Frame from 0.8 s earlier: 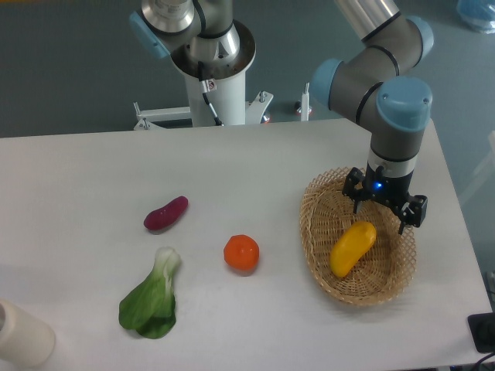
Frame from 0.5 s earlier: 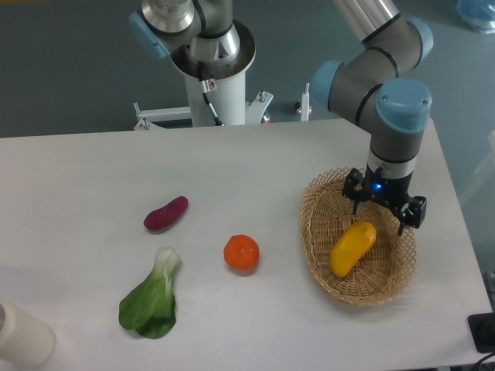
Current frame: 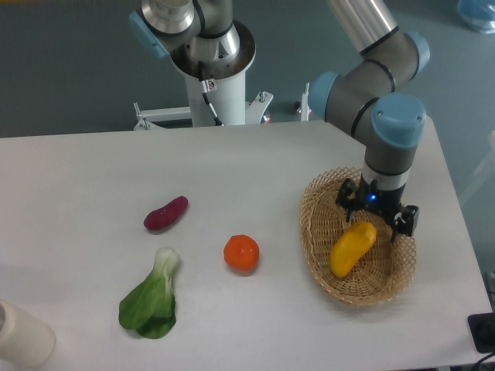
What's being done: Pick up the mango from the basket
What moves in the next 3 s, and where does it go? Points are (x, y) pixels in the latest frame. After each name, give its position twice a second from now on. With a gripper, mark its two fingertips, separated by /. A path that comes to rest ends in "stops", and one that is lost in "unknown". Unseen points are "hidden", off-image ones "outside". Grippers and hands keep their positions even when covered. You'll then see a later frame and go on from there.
yellow mango: (353, 248) (353, 248) (353, 248) (351, 246) (344, 236) (337, 226) (332, 219)
gripper: (390, 239)/(349, 220) (378, 249)/(338, 231) (374, 251)/(335, 232) (372, 251)/(335, 233) (366, 250)/(343, 239) (390, 239)/(363, 228) (336, 217)/(308, 206)

